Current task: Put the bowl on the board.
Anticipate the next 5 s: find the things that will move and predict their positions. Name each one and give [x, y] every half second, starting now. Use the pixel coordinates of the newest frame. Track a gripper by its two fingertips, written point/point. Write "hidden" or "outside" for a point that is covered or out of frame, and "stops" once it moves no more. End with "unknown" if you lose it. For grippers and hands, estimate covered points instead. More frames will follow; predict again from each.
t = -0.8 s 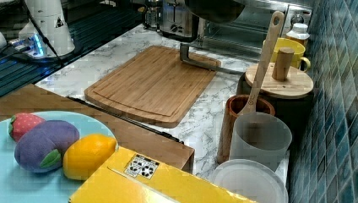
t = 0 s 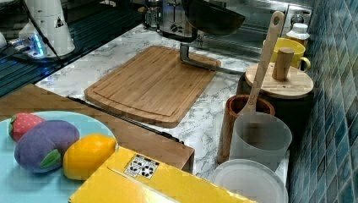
black bowl: [213, 14] [184, 36] [155, 59] [144, 68] [142, 72] [140, 76] [138, 80] stops
black robot gripper: [182, 6]/[186, 4] [155, 28]/[159, 26] [127, 50]/[131, 48] [116, 59]/[120, 58] [113, 61]/[122, 59] [109, 63]/[125, 61] [105, 66]/[128, 62] [105, 64]/[128, 61] stops

